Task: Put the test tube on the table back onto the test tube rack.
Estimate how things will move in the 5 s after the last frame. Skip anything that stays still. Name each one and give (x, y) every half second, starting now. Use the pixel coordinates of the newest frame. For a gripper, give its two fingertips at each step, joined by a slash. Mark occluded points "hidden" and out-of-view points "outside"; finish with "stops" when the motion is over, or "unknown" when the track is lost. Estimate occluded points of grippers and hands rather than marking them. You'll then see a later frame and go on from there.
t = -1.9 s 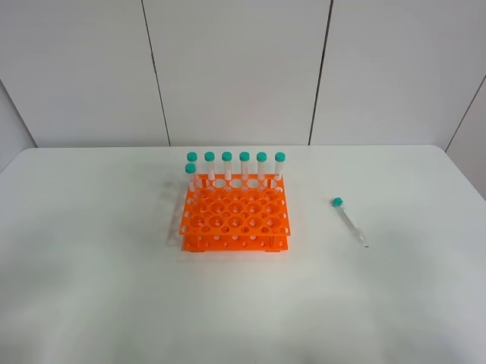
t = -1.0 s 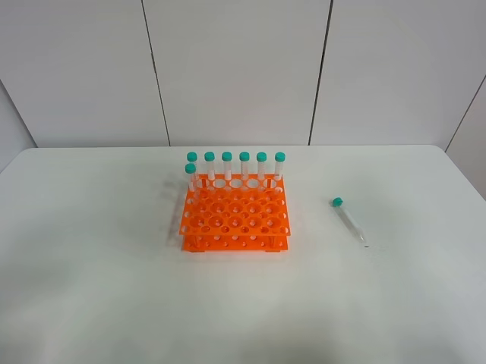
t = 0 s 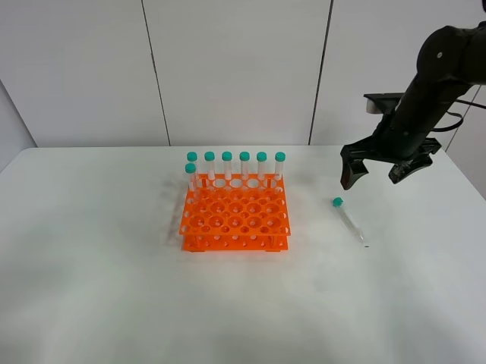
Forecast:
clear test tube with green cap: (349, 220) (349, 220) (349, 220) (349, 220) (349, 220) (349, 220) (353, 210) (369, 184) (372, 159) (320, 141) (282, 175)
right gripper: (345, 189)/(394, 183) (336, 207)/(381, 198) (332, 219)/(376, 212) (329, 225)/(373, 218) (332, 230)/(376, 223) (339, 232)/(370, 228) (349, 224)/(366, 222) (369, 202)/(378, 199) (370, 179)/(380, 176) (321, 163)/(333, 165) (287, 202)/(290, 197)

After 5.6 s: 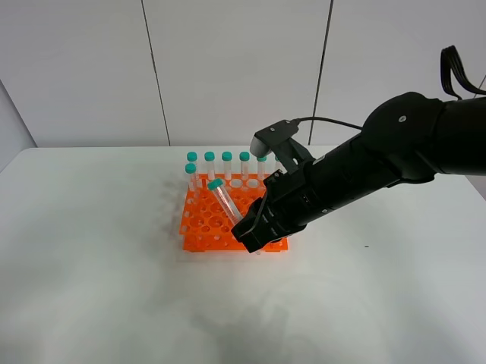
clear test tube with green cap: (235, 217) (228, 207) (222, 192) (221, 190) (221, 193) (221, 196) stops
left gripper: outside outside (137, 124)/(117, 144) (203, 149)/(187, 168) (211, 151)/(195, 169) (217, 151)/(201, 169) (220, 153)/(205, 167) (216, 156)/(208, 164) stops
right gripper: (246, 249)/(238, 235) (239, 238)/(230, 225) (232, 221)/(222, 209) (232, 220)/(222, 208) (229, 220)/(221, 209) (226, 221)/(221, 210) (225, 221)/(220, 210) (225, 221)/(220, 210) (253, 207)/(259, 196) (287, 189)/(308, 179) (346, 169)/(402, 157)

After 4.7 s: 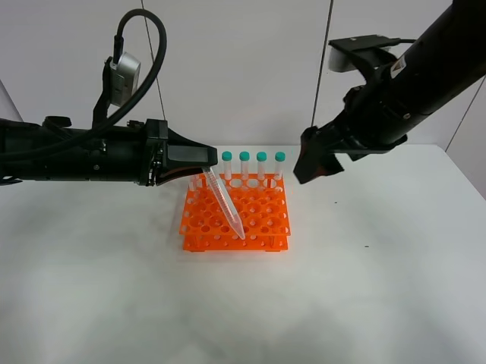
clear test tube with green cap: (222, 198) (222, 198) (222, 198) (222, 198) (222, 199) (222, 199) (224, 198) (223, 184) (216, 146) (152, 135) (133, 126)
left gripper: (216, 156)/(209, 164) (216, 156)/(209, 164) (216, 156)/(209, 164) (216, 157)/(209, 164) (216, 157)/(209, 165) (216, 157)/(209, 165) (217, 156)/(210, 164) (214, 138)/(207, 148) (199, 92)/(192, 105) (147, 93)/(140, 100) (133, 92)/(128, 97)
right gripper: (300, 182)/(325, 173) (362, 171)/(419, 162) (404, 176)/(467, 174) (428, 251)/(480, 250) outside outside outside outside outside outside outside

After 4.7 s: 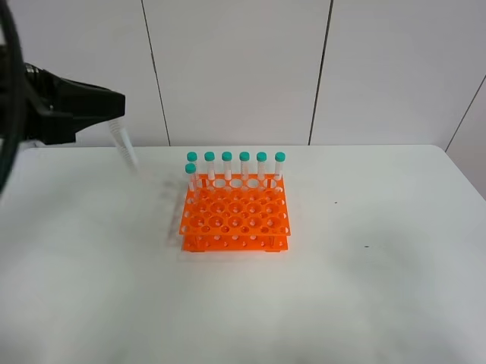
clear test tube with green cap: (121, 138) (141, 116) (235, 162) (216, 160) (208, 164) (209, 171) (209, 176) (209, 180) (210, 187) (211, 192) (212, 193)
left gripper: (124, 105)/(117, 108) (141, 81)/(136, 88) (257, 161)/(251, 135) (237, 147)/(227, 132) (227, 147)/(216, 136) (227, 159)/(216, 145) (226, 166)/(215, 151) (226, 169)/(215, 154) (227, 177)/(216, 161) (228, 184)/(217, 168) (228, 186)/(217, 169)

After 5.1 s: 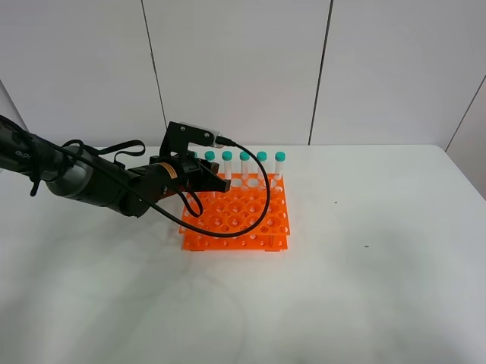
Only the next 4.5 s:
left gripper: (228, 186)/(217, 169) (211, 167)/(191, 153) (194, 148)/(164, 138) (177, 130)/(138, 122) (106, 164)/(67, 160) (65, 199)/(21, 199) (6, 317)/(1, 317) outside outside outside

